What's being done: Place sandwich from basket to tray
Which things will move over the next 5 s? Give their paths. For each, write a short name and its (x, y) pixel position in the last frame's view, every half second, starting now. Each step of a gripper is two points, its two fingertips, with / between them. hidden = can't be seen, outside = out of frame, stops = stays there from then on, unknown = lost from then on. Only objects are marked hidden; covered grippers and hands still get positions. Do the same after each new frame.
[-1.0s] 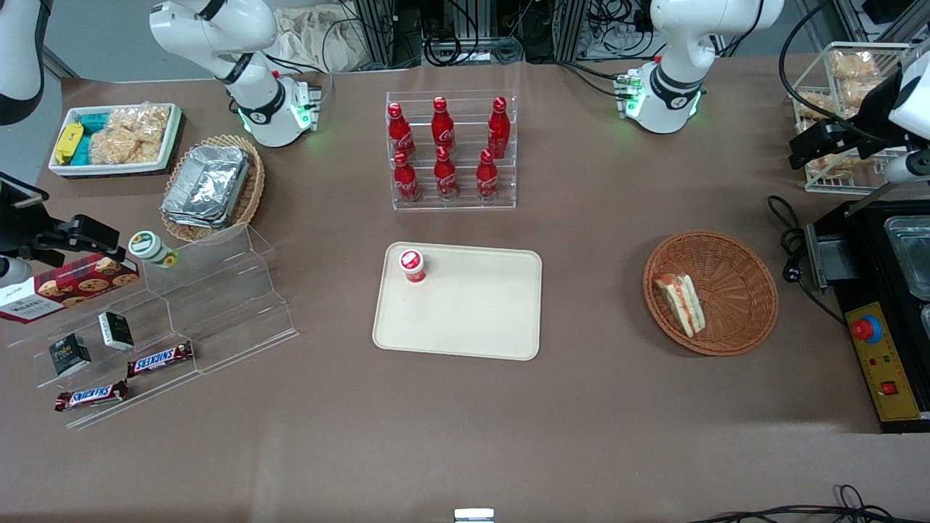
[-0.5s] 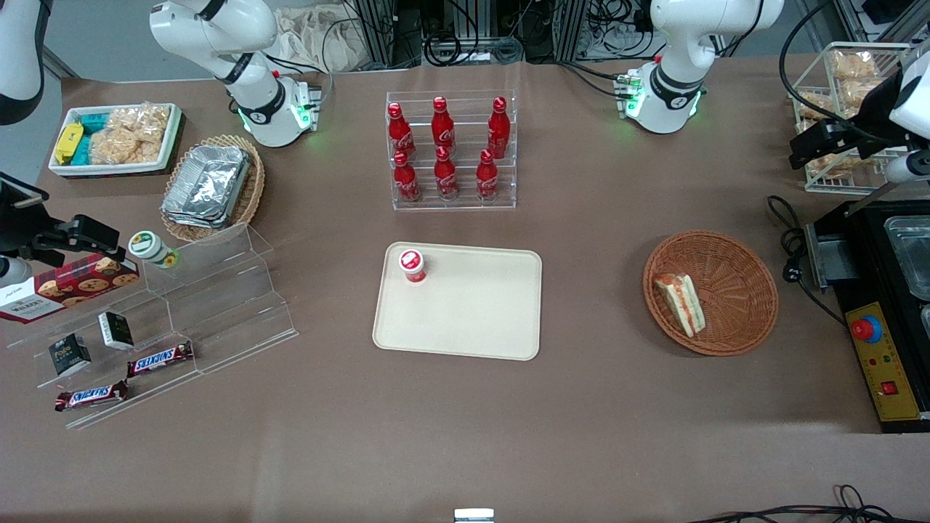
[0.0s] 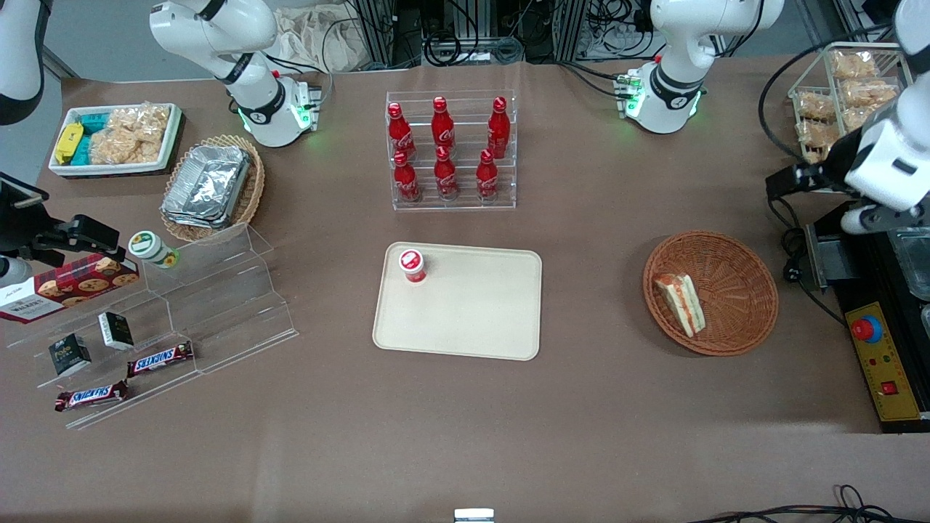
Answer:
wrapped triangular sandwich: (680, 304) (680, 304) (680, 304) (680, 304) (680, 304) (683, 302) (694, 286) (691, 247) (631, 225) (562, 243) (538, 273)
gripper: (771, 204)/(828, 195) (719, 269)/(768, 255) (691, 301)/(731, 285) (666, 303)/(703, 289) (661, 304)/(691, 293) (671, 303)/(683, 299) (690, 284)/(705, 279) (693, 231)/(711, 226) (613, 196)/(633, 191) (531, 231)/(549, 227) (511, 288)/(526, 285)

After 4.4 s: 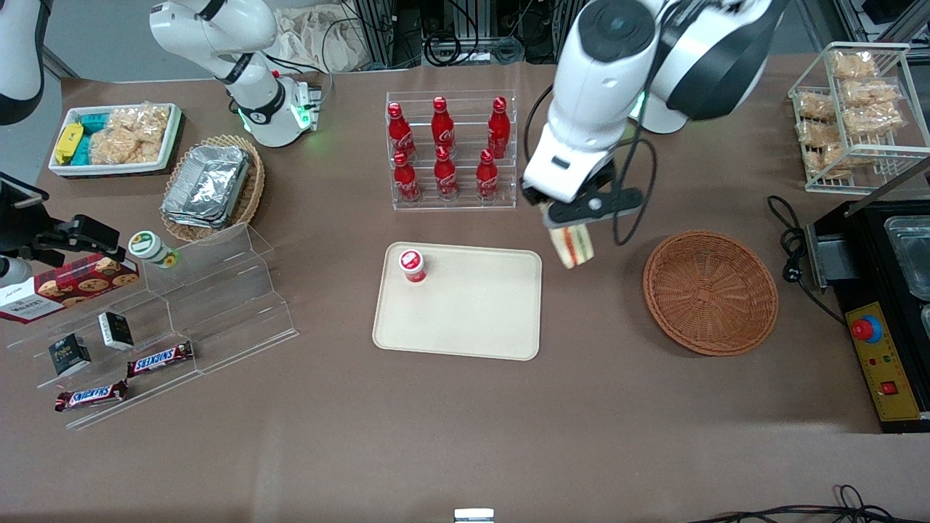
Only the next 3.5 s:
wrapped triangular sandwich: (568, 235) (544, 265) (520, 294) (506, 312) stops
gripper: (548, 216)/(567, 212) (514, 274)/(530, 270) (500, 304)/(513, 301) (491, 310)/(510, 305) (497, 318)/(538, 301) (591, 301)/(632, 271) (691, 287)/(737, 260) (786, 256)/(841, 241)

